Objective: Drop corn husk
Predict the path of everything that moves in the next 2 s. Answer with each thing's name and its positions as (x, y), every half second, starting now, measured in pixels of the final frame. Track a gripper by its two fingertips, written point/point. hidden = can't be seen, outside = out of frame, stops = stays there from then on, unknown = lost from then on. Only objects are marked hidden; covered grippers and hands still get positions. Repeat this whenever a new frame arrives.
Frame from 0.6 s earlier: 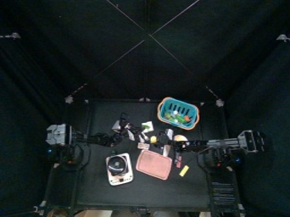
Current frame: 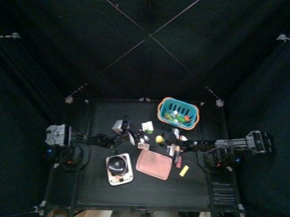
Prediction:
green corn husk: (149, 132) (148, 142) (141, 144) (134, 146) (129, 148)
robot's left gripper: (146, 133)/(146, 133) (146, 142)/(146, 143) (137, 147)/(137, 149) (131, 148)/(131, 149) (128, 145)/(130, 151)

